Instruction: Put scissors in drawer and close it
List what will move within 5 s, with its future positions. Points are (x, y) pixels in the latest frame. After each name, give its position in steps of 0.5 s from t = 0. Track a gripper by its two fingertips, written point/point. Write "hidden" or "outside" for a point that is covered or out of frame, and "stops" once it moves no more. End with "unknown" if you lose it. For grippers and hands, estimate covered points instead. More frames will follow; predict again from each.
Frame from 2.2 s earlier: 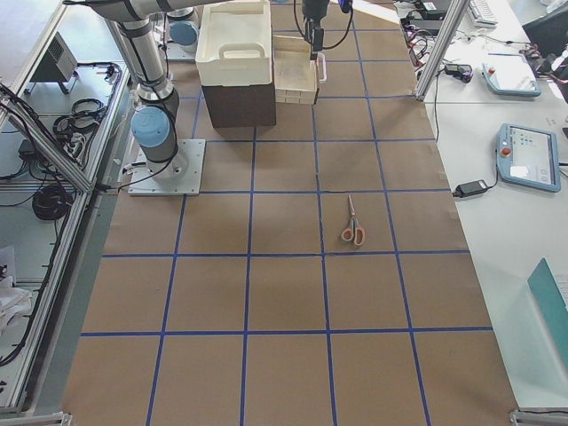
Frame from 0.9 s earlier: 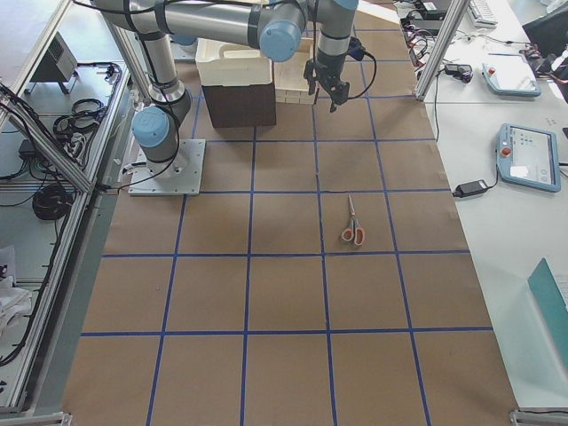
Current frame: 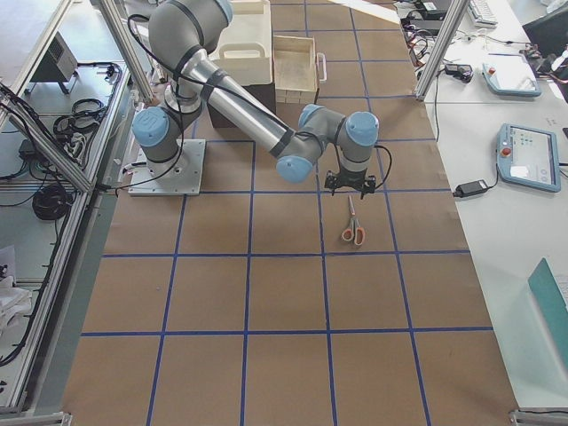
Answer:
orange-handled scissors: (352, 223) (352, 223) (352, 223) (352, 223) (353, 223) (353, 223) (353, 223) (354, 223) (355, 223) (356, 222) (361, 195)
robot's right gripper: (334, 193)/(360, 197) (344, 210)/(367, 210) (343, 215)/(365, 215) (343, 218)/(363, 218) (343, 221)/(362, 221) (347, 222)/(361, 222) (347, 221)/(361, 221) (346, 222)/(361, 222) (349, 223)/(358, 223) (352, 220)/(362, 220) (359, 183)/(369, 183)

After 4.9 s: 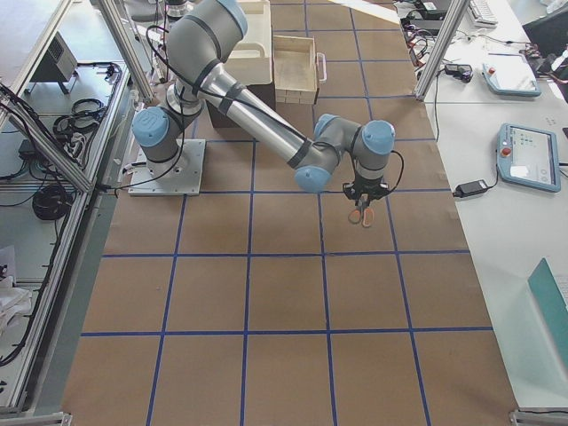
orange-handled scissors: (361, 205) (361, 162) (349, 122) (331, 85) (317, 64) (308, 63) (299, 62) (295, 65) (293, 69) stops
robot's right gripper: (358, 196)/(368, 196) (355, 139)/(365, 139) (338, 93)/(347, 93) (320, 66)/(328, 66) (307, 55)/(315, 55) (297, 60)/(305, 61) (293, 65)/(301, 65) (292, 68)/(299, 69) stops

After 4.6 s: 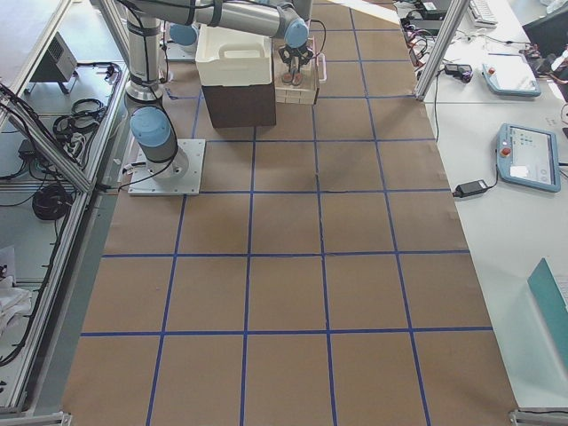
robot's left gripper: outside outside outside outside outside outside outside outside outside outside/(327, 1) (336, 15)/(343, 26)
robot's right gripper: (290, 71)/(297, 72) (287, 70)/(299, 71) (290, 55)/(312, 56) (305, 48)/(328, 52) (308, 45)/(328, 57) (312, 47)/(321, 64) (313, 46)/(315, 64) stops

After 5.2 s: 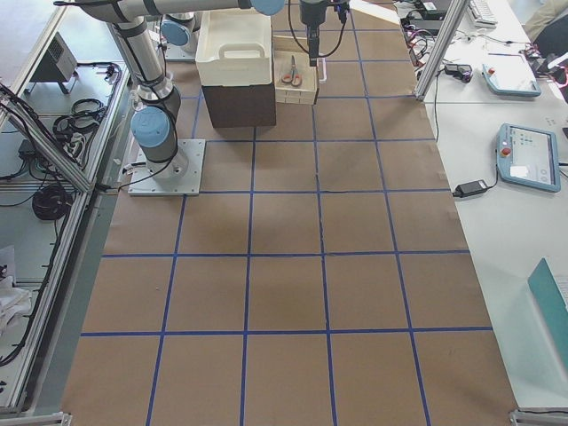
wooden drawer with white handle: (296, 69) (296, 69) (295, 69) (294, 69) (293, 69) (291, 68) (285, 67) (276, 67) (267, 67) (259, 67) (257, 67)
robot's left gripper: (337, 24)/(345, 35) (336, 48)/(344, 59) (331, 58)/(338, 70) (324, 58)/(330, 70) (318, 55)/(325, 68) (314, 51)/(320, 65) (307, 48)/(313, 62) (300, 47)/(306, 61) (292, 45)/(297, 60) (284, 45)/(288, 61) (280, 45)/(284, 62)

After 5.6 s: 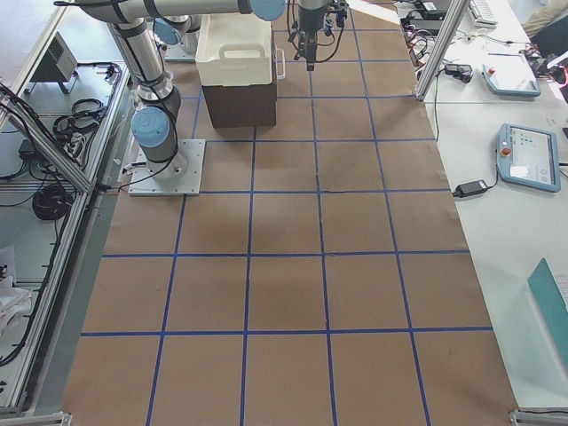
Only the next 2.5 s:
robot's left gripper: (290, 41)/(296, 57) (321, 12)/(328, 24) outside outside outside outside

